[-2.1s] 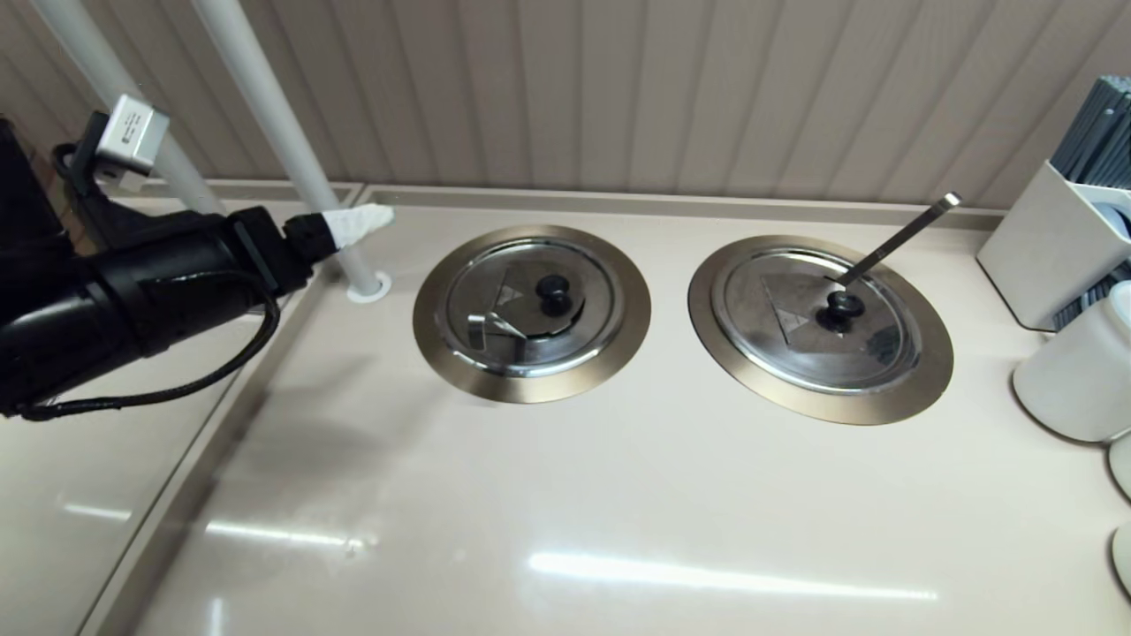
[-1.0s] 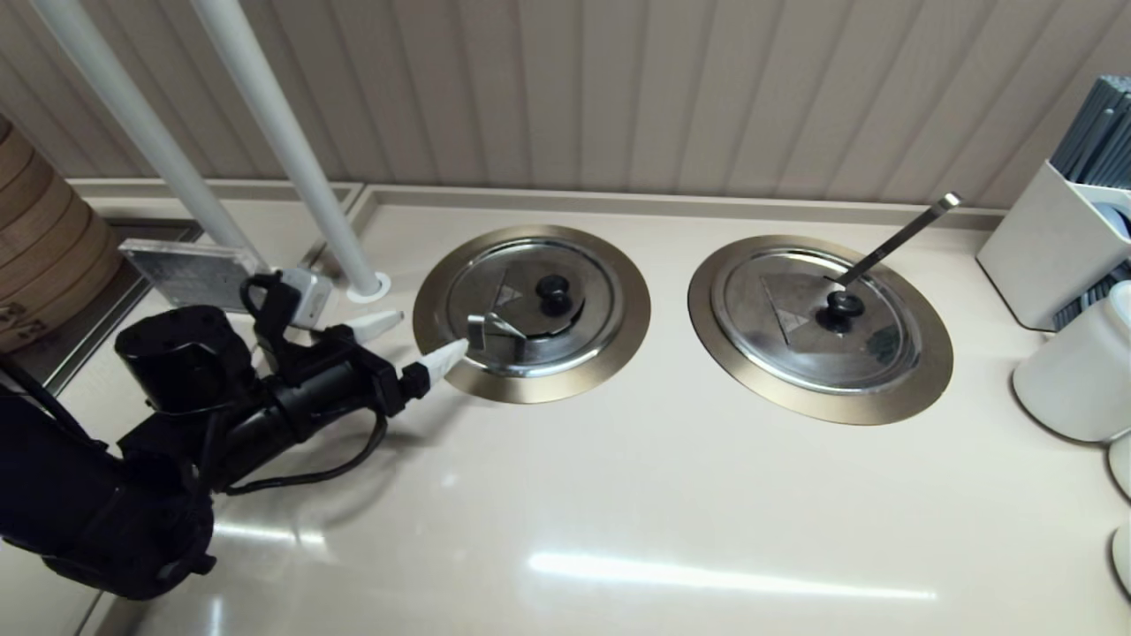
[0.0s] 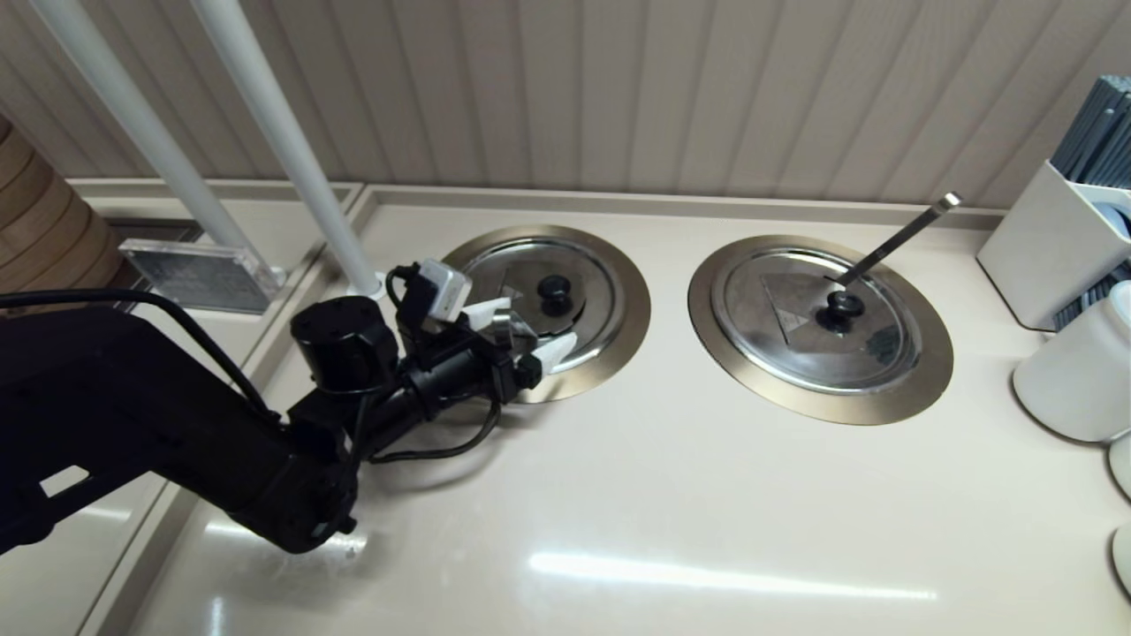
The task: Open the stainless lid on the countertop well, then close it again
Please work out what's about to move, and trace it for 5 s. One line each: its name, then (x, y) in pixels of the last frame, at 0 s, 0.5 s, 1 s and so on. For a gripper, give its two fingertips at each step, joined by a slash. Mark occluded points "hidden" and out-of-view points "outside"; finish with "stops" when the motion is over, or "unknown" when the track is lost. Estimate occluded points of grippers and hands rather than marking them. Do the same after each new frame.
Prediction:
steel ladle with hooked handle: (514, 329) (551, 325) (578, 317) (595, 307) (609, 292) (617, 276) (622, 263) (625, 253) (620, 235) (613, 228) (606, 221)
robot's left gripper: (511, 300)/(576, 333) (548, 288)/(616, 321) (577, 275)/(646, 304) (597, 256)/(667, 282) (614, 253)/(684, 277) (626, 232)/(698, 254) (625, 234)/(693, 254) (593, 226)/(658, 243) (575, 223)/(639, 238) (577, 225)/(641, 241) (550, 220)/(613, 232)

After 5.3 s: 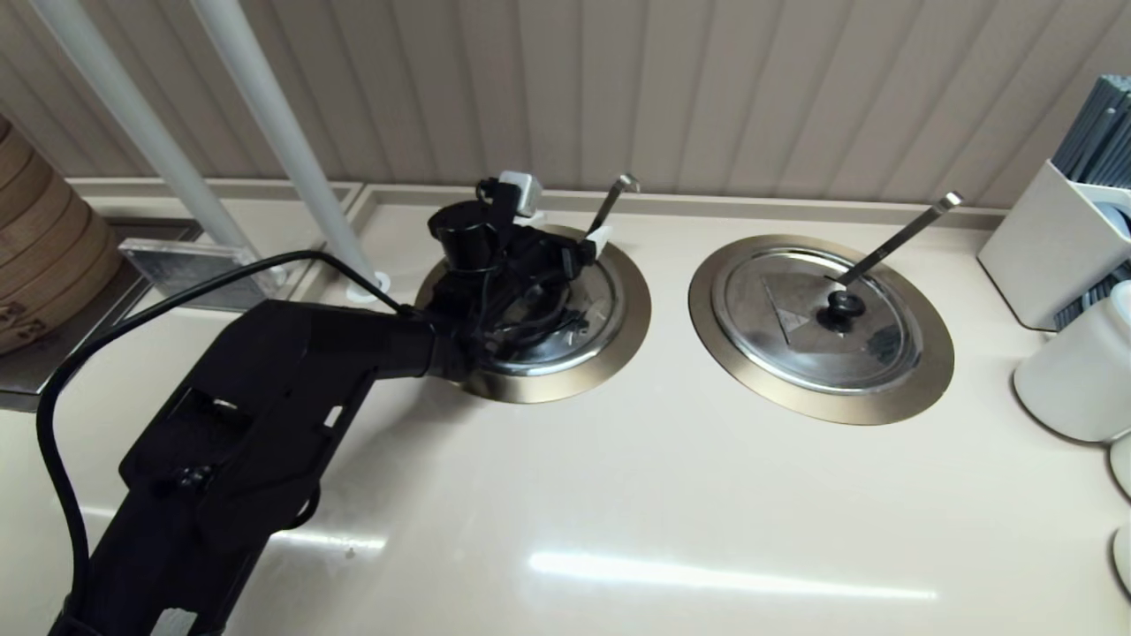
robot's left gripper: (548, 212)/(612, 224) (547, 215)/(612, 221) (580, 238)/(646, 248) (582, 226)/(648, 236) (589, 231)/(654, 242) (594, 234)/(661, 245) (591, 229)/(659, 241) (594, 234)/(660, 246) (605, 245)/(671, 260) (612, 251)/(678, 267) (613, 251)/(681, 268)

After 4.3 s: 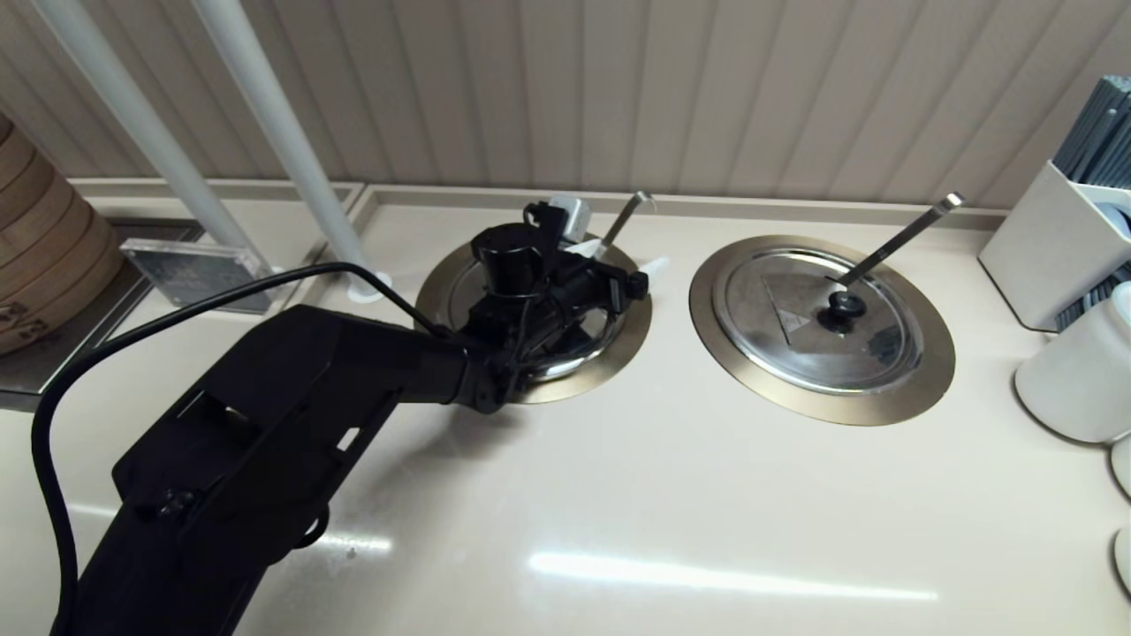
steel ladle with hooked handle: (615, 230) (617, 232) (619, 234) (617, 232) (609, 224) (596, 218) stops
robot's left gripper: (610, 248)/(677, 264) (615, 256)/(682, 272) (586, 220)/(654, 231) (573, 226)/(638, 237) (558, 221)/(622, 230) (546, 218)/(609, 226) (536, 215)/(599, 223) (534, 219)/(597, 226) (543, 241)/(607, 250) (511, 249)/(578, 256) (375, 222)/(423, 222)

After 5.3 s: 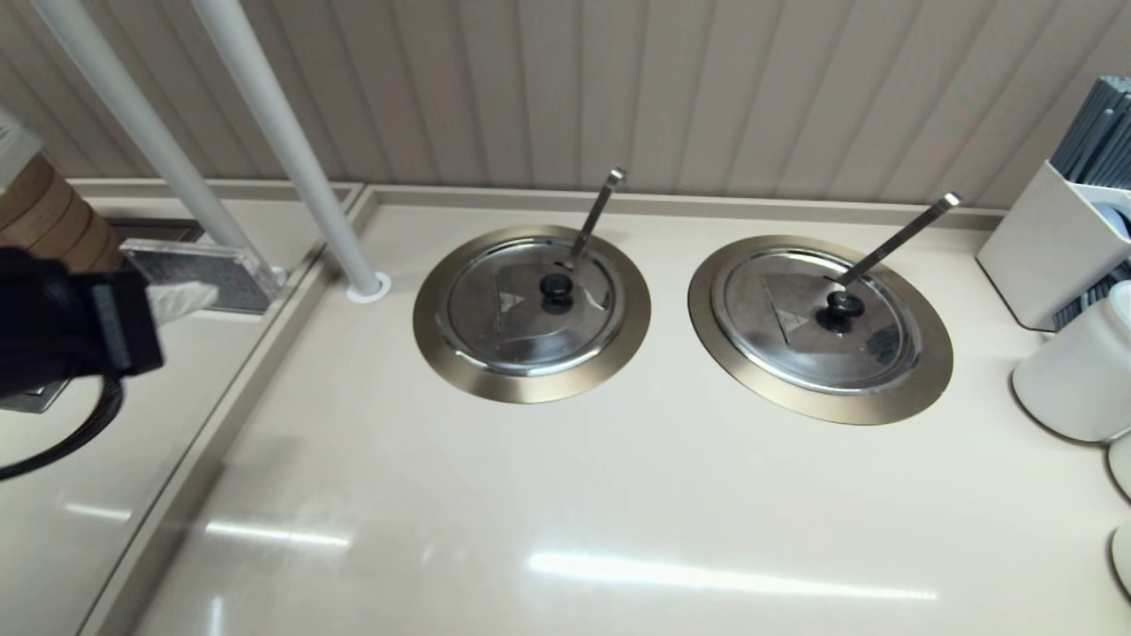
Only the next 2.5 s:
robot's left gripper: (211, 288)/(215, 288) outside outside outside outside outside

